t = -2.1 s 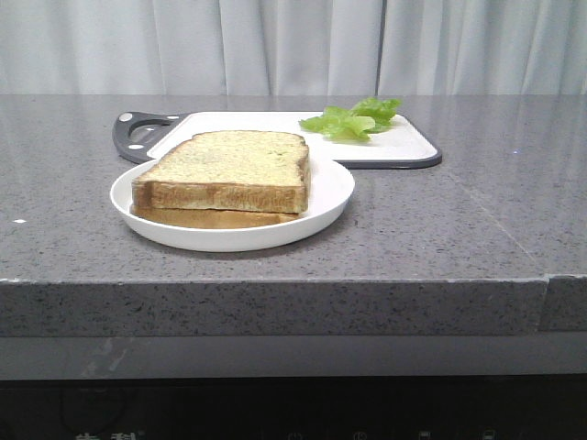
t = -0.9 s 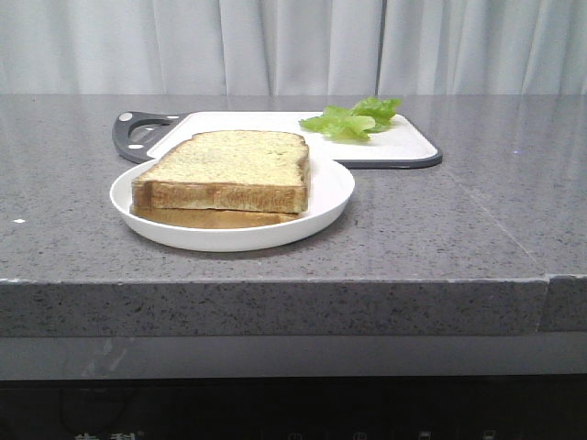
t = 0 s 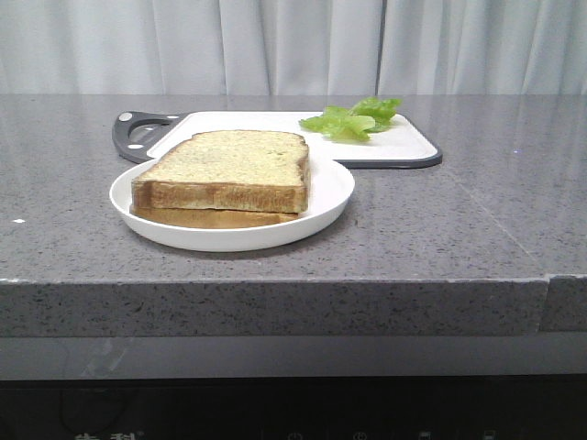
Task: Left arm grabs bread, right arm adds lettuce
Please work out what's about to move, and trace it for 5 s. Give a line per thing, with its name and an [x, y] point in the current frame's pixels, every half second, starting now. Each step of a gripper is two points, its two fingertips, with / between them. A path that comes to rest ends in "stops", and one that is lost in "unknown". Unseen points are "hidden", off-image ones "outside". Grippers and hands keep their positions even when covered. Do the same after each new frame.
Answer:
slice of toasted bread: [226, 171] [226, 171] [226, 171] [226, 171] [226, 171] [226, 171] [226, 171] [226, 171] [226, 171] [228, 165] [216, 123]
robot's left gripper: outside outside outside outside outside/[31, 15] [142, 114]/[179, 82] [154, 154]/[193, 129] [153, 156]/[193, 131] [158, 173]/[191, 152] [174, 159]/[180, 155] [176, 72]/[179, 69]

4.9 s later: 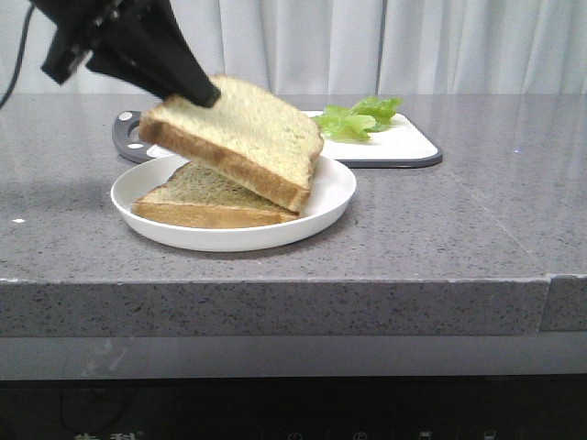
slice of toasted bread: [237, 141] [110, 30] [75, 66] stops
green lettuce leaf: [352, 120] [352, 120] [352, 120] [352, 120] [352, 120] [342, 121] [327, 113] [325, 90] [318, 64] [279, 82] [230, 124]
robot's left gripper: [185, 98]/[188, 95] outside outside stops
robot's right gripper: outside outside outside [472, 47]/[523, 61] [387, 75]/[420, 95] [356, 95]/[386, 116] [351, 103]/[356, 106] [359, 14]/[360, 16] outside [301, 14]/[302, 17] [262, 102]/[263, 105]

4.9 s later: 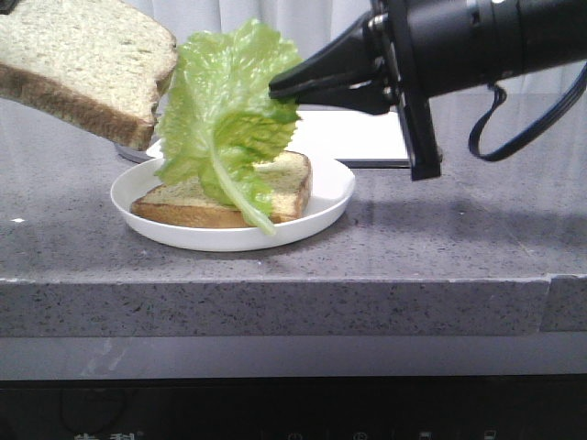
slice of toasted bread: [77, 64] [77, 64] [77, 64] [77, 64] [77, 64] [77, 64] [76, 61] [108, 43] [182, 69] [224, 124] [228, 140]
green lettuce leaf: [229, 122] [233, 134] [236, 146] [240, 156] [242, 161] [241, 162] [241, 162] [241, 162] [241, 164] [241, 167] [241, 169]
robot's left gripper: outside outside outside outside outside outside outside outside [138, 52]/[140, 47] [159, 114]/[166, 96] [106, 123]/[128, 84]
robot's right gripper: [268, 100]/[269, 103] [240, 23]/[241, 26] [258, 96]/[259, 98] [268, 124]/[287, 152] [338, 73]/[374, 111] outside outside stops

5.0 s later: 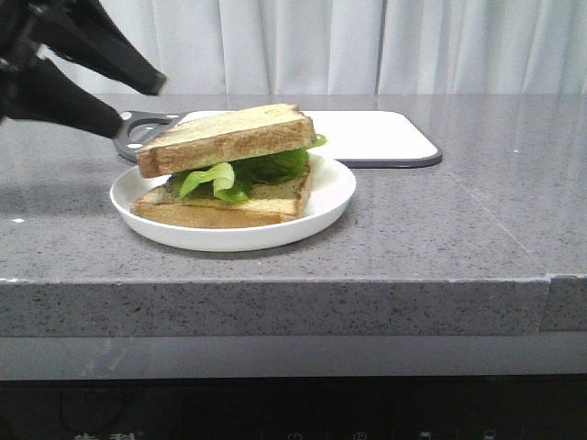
robot's left gripper: [106, 122]/[128, 84] outside outside stops

